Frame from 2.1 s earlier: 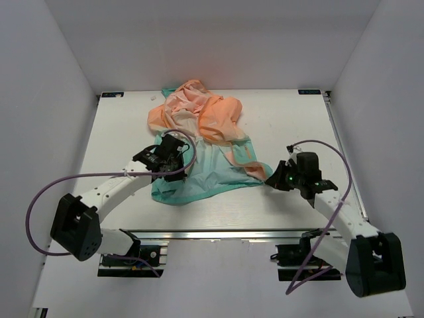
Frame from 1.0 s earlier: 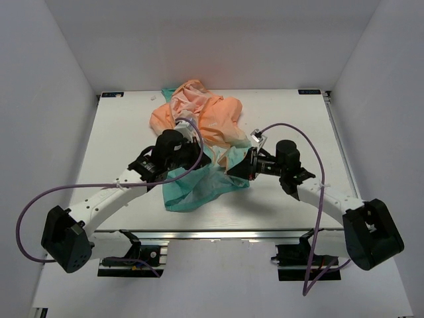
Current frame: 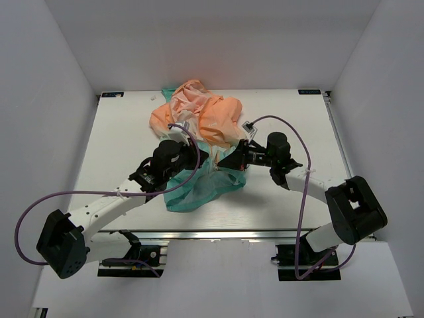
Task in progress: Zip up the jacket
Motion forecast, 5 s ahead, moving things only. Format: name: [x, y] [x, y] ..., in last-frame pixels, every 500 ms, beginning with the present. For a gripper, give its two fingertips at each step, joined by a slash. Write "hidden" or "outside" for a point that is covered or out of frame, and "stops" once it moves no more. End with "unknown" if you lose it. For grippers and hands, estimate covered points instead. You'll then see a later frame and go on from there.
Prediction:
robot's left gripper: [207, 153]/[207, 153] [208, 153]/[208, 153] [208, 153]/[208, 153] [208, 155]/[208, 155] [209, 160]/[209, 160] [211, 166]/[211, 166] [213, 169]/[213, 169] [214, 185]/[221, 188] [204, 179]/[220, 182] [204, 176]/[212, 171] [210, 172]/[216, 168]
robot's right gripper: [218, 163]/[218, 163] [217, 162]/[217, 162] [216, 159]/[216, 159] [215, 157]/[215, 157] [215, 157]/[215, 157] [214, 160]/[214, 160] [215, 159]/[215, 159] [220, 149]/[220, 149] [223, 158]/[223, 158] [222, 162]/[222, 162] [220, 163]/[220, 163]

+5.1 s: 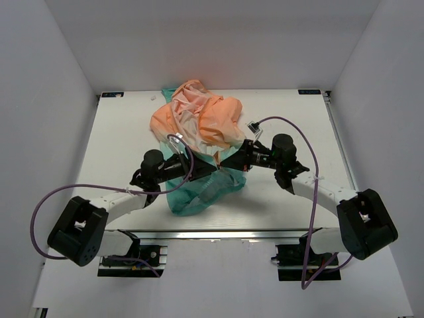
robot's right gripper: [220, 163]/[220, 163] [219, 163]/[219, 163] [218, 163]/[218, 163] [218, 161]/[218, 161] [217, 162]/[218, 162] [227, 167]/[240, 160] [218, 179]/[228, 162] [216, 178]/[224, 161] [218, 177]/[222, 167] [219, 173]/[220, 172] [216, 178]/[218, 173]

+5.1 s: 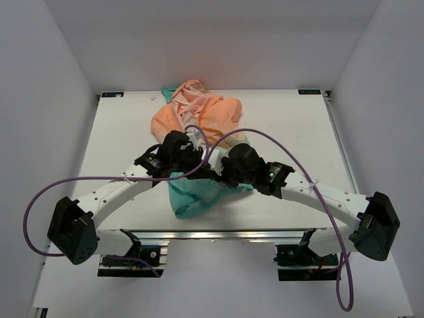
robot's right gripper: [216, 178]/[217, 173] [215, 181]/[218, 171] [217, 175]/[218, 174] [218, 174]/[218, 174] [219, 181]/[221, 173] [215, 182]/[217, 175] [218, 177]/[218, 177] [218, 177]/[218, 177] [215, 178]/[215, 176] [215, 176]/[215, 176] [211, 169]/[211, 169]

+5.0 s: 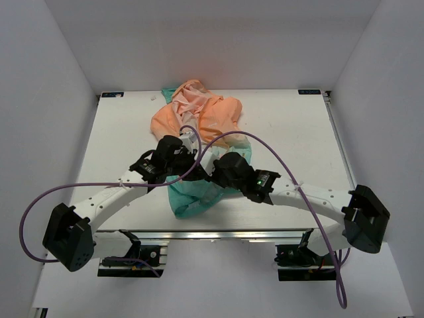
robot's left gripper: [209, 177]/[209, 177] [206, 187]/[207, 187] [205, 190]/[205, 190] stops
robot's right gripper: [212, 169]/[212, 169] [210, 182]/[210, 182] [208, 185]/[208, 185] [210, 187]/[211, 184] [210, 191]/[212, 184] [210, 190]/[212, 183] [213, 195]/[214, 183] [212, 197]/[212, 185] [209, 195]/[209, 183] [206, 193]/[206, 184] [208, 191]/[208, 190]

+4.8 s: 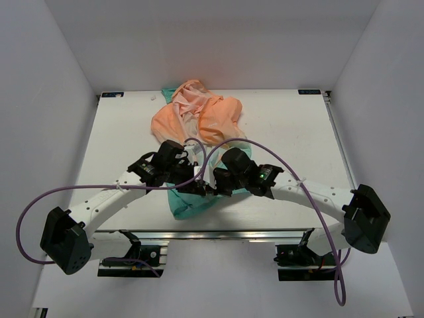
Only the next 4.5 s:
robot's left gripper: [205, 193]/[205, 193] [205, 194]/[205, 194] [205, 191]/[205, 191] [204, 193]/[204, 193] [200, 211]/[200, 211] [199, 220]/[199, 220] [195, 233]/[195, 233] [193, 234]/[193, 234] [186, 225]/[200, 222] [168, 193]/[190, 189]
robot's right gripper: [207, 191]/[207, 190] [208, 191]/[208, 190] [209, 185]/[209, 185] [212, 164]/[212, 164] [215, 125]/[215, 125] [208, 96]/[208, 96] [211, 90]/[211, 90] [215, 85]/[215, 85] [218, 88]/[233, 83] [242, 93]/[262, 91]

